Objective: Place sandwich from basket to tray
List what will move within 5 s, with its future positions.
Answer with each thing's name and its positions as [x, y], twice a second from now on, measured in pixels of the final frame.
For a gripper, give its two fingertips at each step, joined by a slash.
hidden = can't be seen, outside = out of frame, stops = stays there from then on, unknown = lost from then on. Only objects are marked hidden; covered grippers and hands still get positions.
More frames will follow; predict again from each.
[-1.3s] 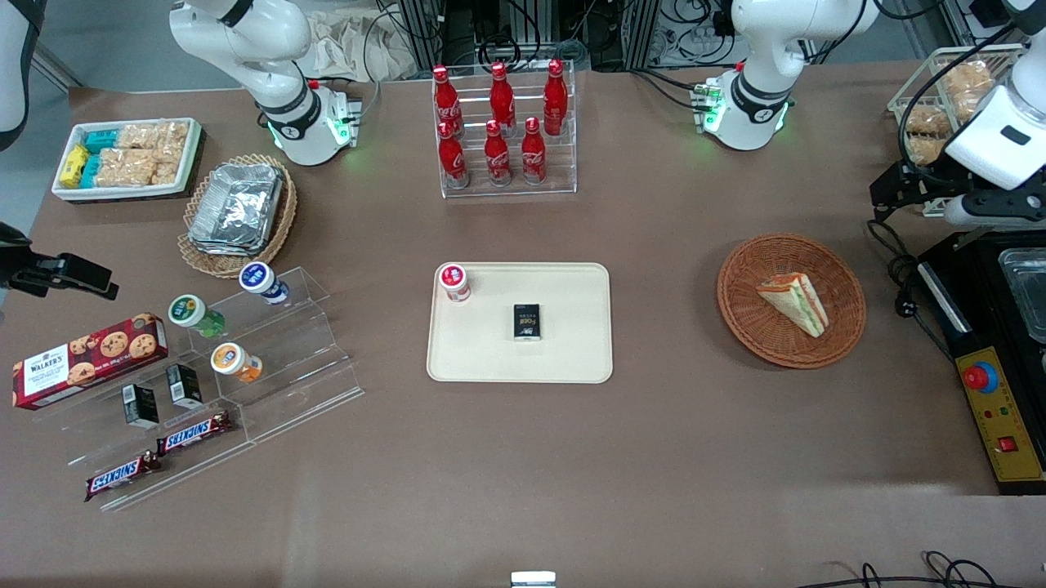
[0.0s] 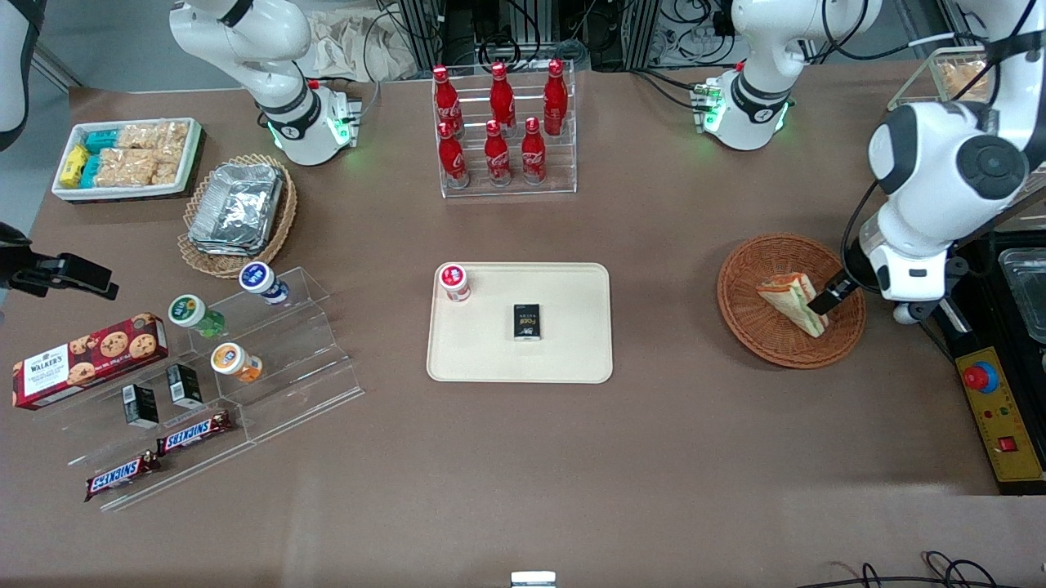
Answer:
wrapped triangular sandwich: [794, 302] [794, 302] [794, 302] [796, 302] [818, 295] [827, 287] [698, 314] [599, 332] [583, 333] stops
gripper: [815, 310]/[846, 276] [798, 317]/[822, 283] [797, 316]/[818, 282] [797, 310]/[805, 297] [823, 296]/[829, 289] [826, 281]/[836, 277] [681, 295]/[692, 294] [588, 325]/[597, 325] [581, 325]/[589, 326] [572, 330]/[603, 330] [595, 366]/[642, 355]

